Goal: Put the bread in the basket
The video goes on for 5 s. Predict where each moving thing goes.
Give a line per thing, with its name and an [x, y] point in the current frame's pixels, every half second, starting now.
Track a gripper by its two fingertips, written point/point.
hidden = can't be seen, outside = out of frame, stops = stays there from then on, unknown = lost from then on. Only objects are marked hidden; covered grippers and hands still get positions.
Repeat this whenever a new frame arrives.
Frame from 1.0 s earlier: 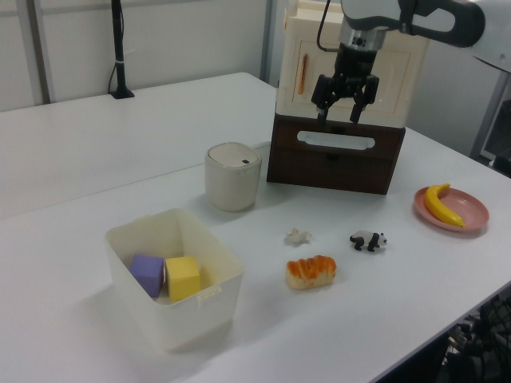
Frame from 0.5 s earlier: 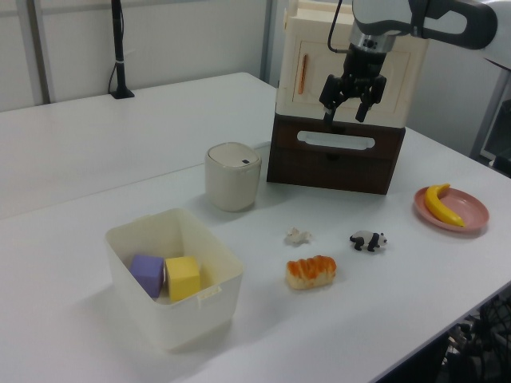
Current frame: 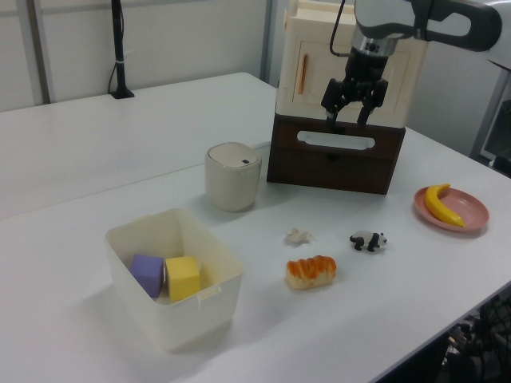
bread roll with orange top: [311, 272] [311, 272] [311, 272] [311, 272] [311, 272] [311, 272] [311, 272] [310, 271] [309, 268] [300, 243] [279, 205]
gripper: [360, 125]/[330, 128] [347, 151]/[321, 157] [335, 183]/[323, 198] [335, 186]/[338, 206] [329, 212]/[337, 233] [320, 239]/[332, 259] [318, 251]/[331, 272] [317, 260]/[330, 279] [320, 267]/[322, 270] [310, 243]/[311, 246] [290, 208]/[289, 211]

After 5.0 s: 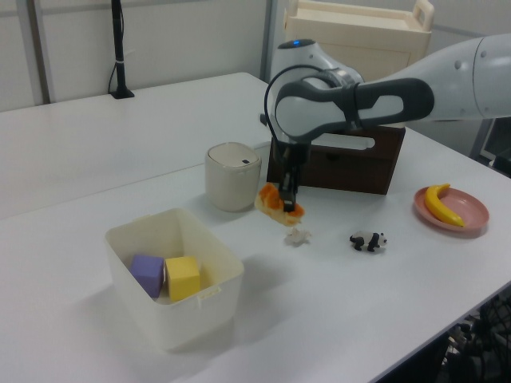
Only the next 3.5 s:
bread roll with orange top: [279, 205] [253, 195] [215, 205] [200, 230] [197, 285] stops
gripper: [291, 209]/[290, 211] [262, 201]/[260, 202] [226, 212]/[224, 214] [212, 225]/[208, 229] [221, 217]/[199, 235] [247, 193]/[218, 208] [314, 140]/[283, 146] [340, 131]/[308, 135]

